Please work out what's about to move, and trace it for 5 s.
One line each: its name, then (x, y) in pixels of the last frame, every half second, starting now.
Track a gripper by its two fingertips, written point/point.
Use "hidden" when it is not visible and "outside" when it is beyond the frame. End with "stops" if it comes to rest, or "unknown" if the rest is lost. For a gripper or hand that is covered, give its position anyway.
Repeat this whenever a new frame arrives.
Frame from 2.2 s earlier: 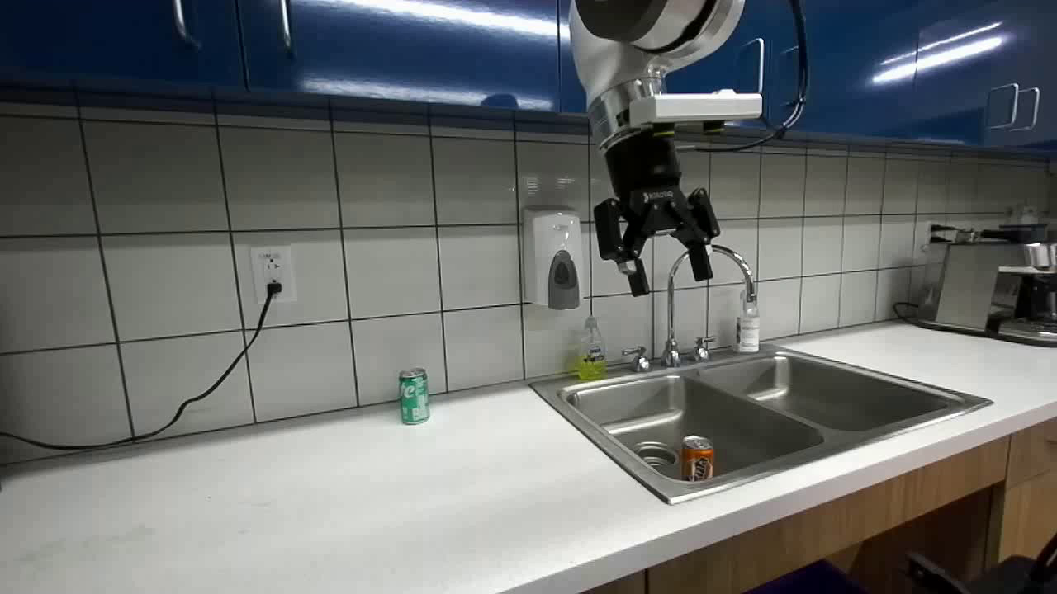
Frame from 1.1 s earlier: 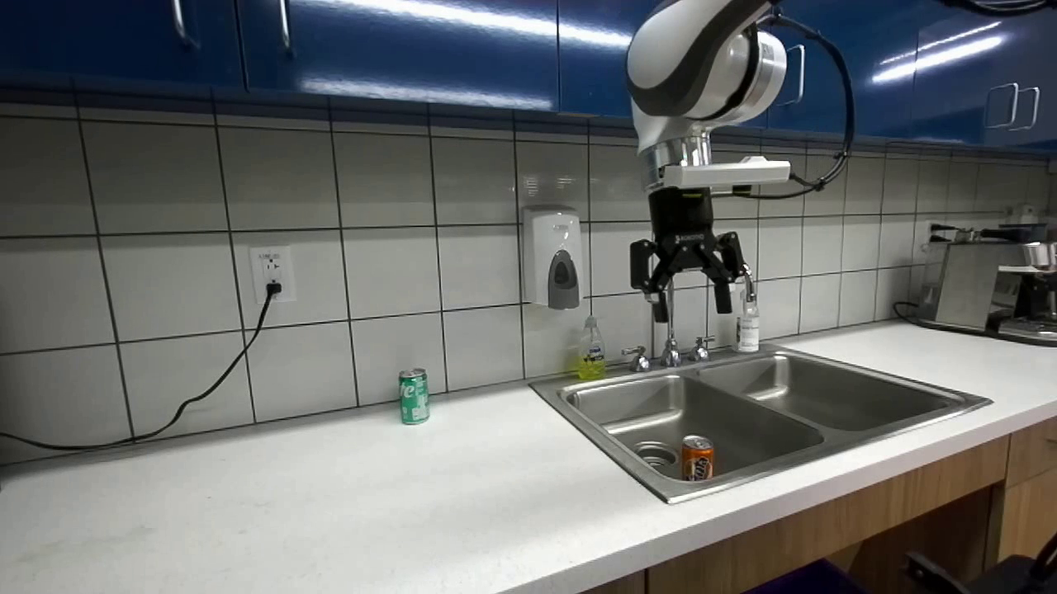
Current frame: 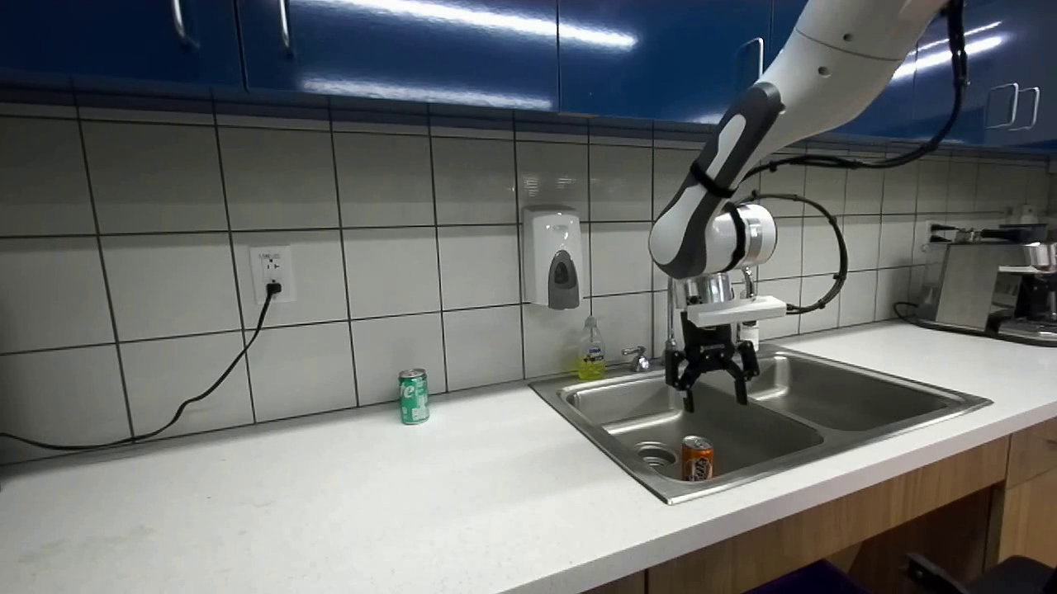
orange Fanta can: (697, 464) (697, 464) (697, 464) (697, 464) (697, 464) (697, 464) (697, 464) (697, 463) (696, 462) (684, 444) (669, 419)
gripper: (740, 403)/(693, 411) (734, 420)/(692, 429) (728, 430)/(688, 440) (719, 441)/(680, 450) (716, 451)/(676, 459) (720, 454)/(680, 462) (718, 454)/(677, 461) (714, 459)/(684, 464) (712, 460)/(684, 464) (698, 438)/(671, 443) (686, 408)/(658, 414)

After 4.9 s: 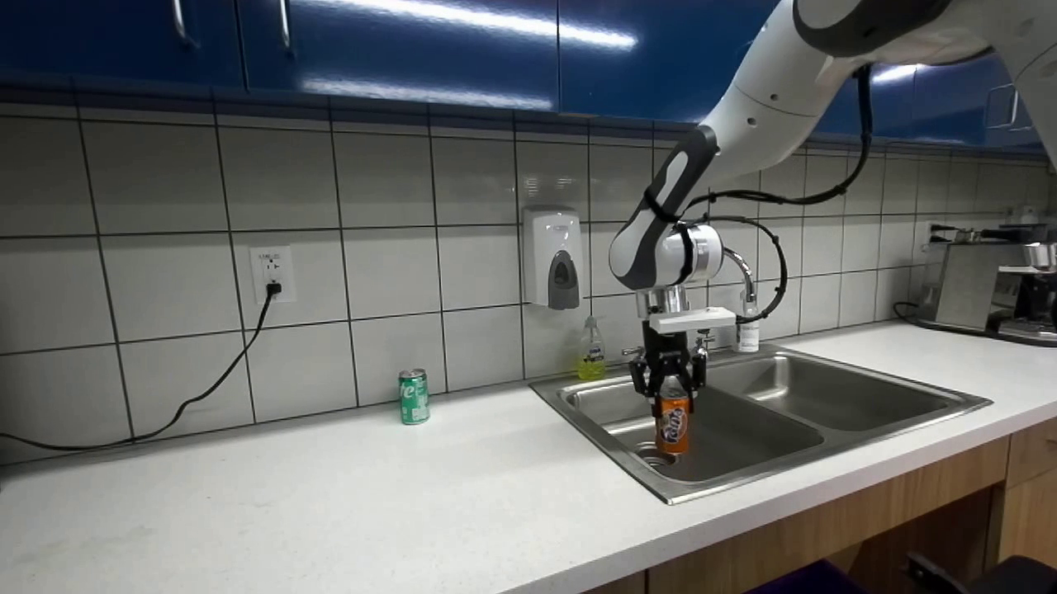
orange Fanta can: (671, 422) (656, 396) (619, 394) (585, 413) (576, 423) (567, 432) (561, 439) stops
gripper: (687, 412)/(660, 417) (673, 383)/(644, 390) (634, 381)/(606, 390) (598, 398)/(573, 411) (581, 414)/(556, 428) (575, 420)/(551, 433) (575, 425)/(550, 438) (577, 421)/(545, 438) (574, 393)/(535, 411) (582, 370)/(540, 386) (608, 358)/(561, 373)

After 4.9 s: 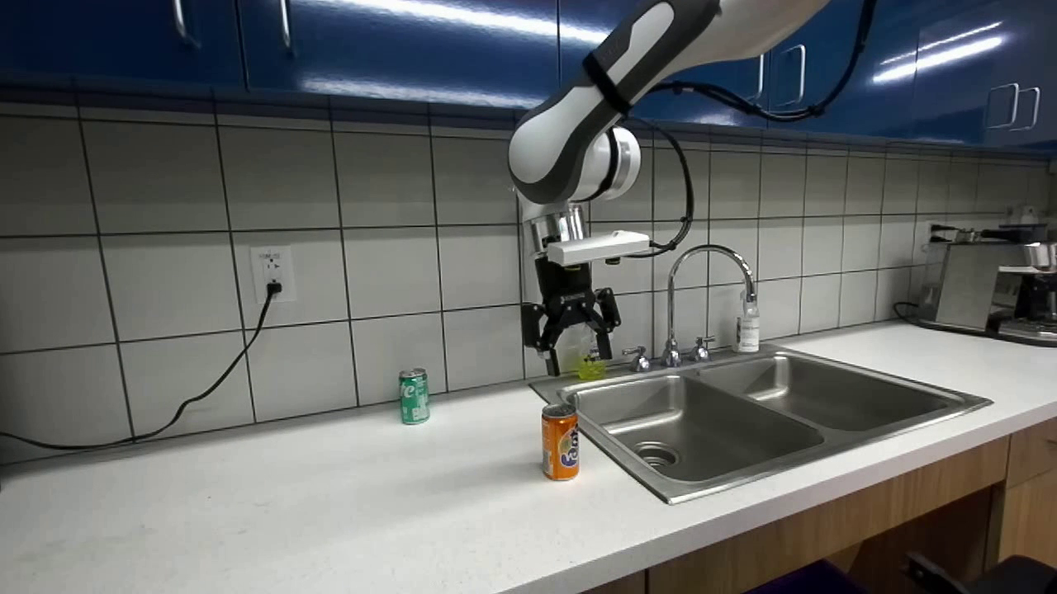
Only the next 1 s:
gripper: (602, 359)/(557, 374) (655, 354)/(603, 368) (720, 355)/(661, 368)

